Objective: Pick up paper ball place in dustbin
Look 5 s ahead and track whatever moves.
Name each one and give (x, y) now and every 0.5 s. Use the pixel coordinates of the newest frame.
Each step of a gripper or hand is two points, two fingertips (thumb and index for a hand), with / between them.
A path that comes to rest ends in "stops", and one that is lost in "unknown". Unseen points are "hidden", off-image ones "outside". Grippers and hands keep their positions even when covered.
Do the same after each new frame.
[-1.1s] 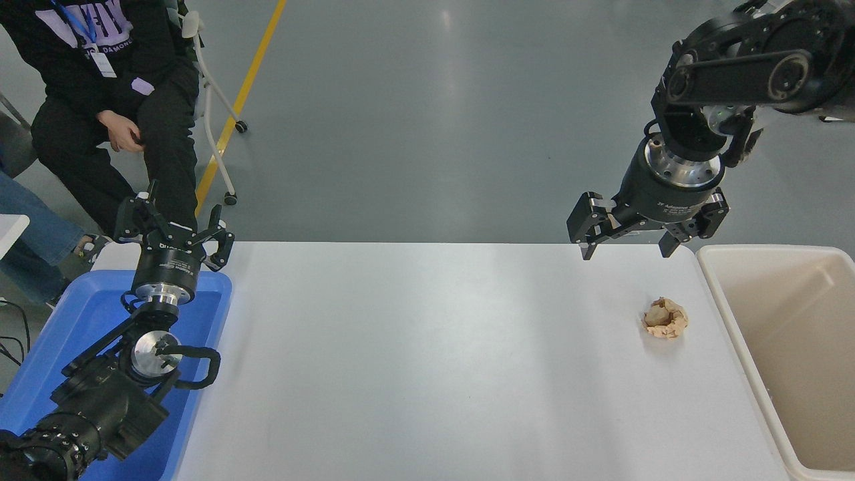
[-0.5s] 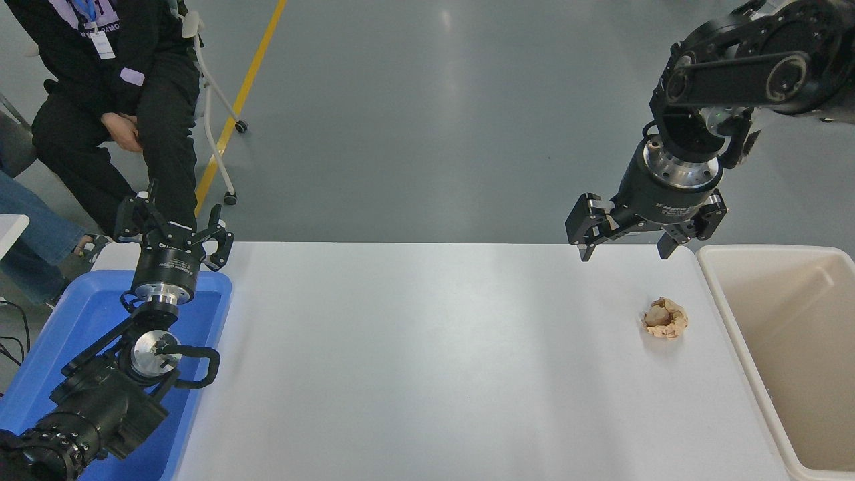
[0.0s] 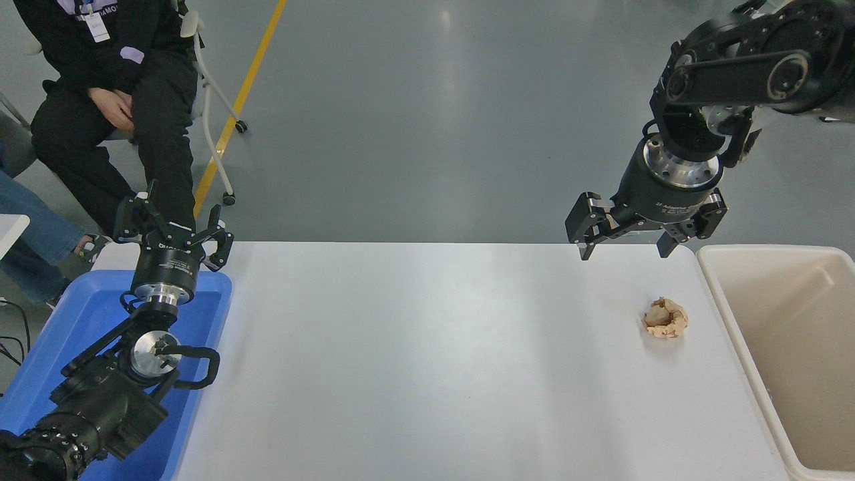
crumpled brown paper ball: (665, 318) (665, 318) (665, 318) (665, 318) (665, 318) (665, 317) (665, 312) (677, 306) (680, 296) (660, 299) (640, 254)
robot's right gripper: (590, 255)/(662, 254) (595, 255)/(667, 255) (628, 262)/(691, 274) (670, 285)/(727, 302) (659, 297)/(710, 319) (651, 305)/(697, 327) (668, 323)/(668, 323) (668, 322)/(668, 322) (685, 309)/(685, 309) (664, 315)/(664, 315) (657, 264)/(657, 264)

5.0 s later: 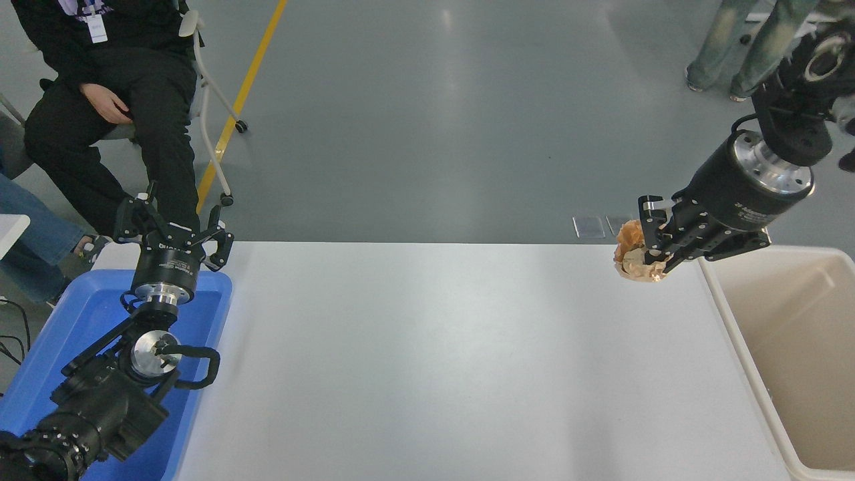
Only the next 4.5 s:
crumpled brown paper ball: (640, 253) (641, 209) (754, 227) (839, 250) hidden hidden (851, 330) hidden hidden hidden
right hand: outside outside outside outside outside outside (49, 3)/(43, 9) (114, 99)/(123, 116) stops
robot's right gripper: (657, 261)/(657, 261) (661, 224)/(661, 224) (775, 240)/(775, 240) outside outside outside outside (847, 313)/outside (805, 292)/outside (703, 283)/(773, 305)

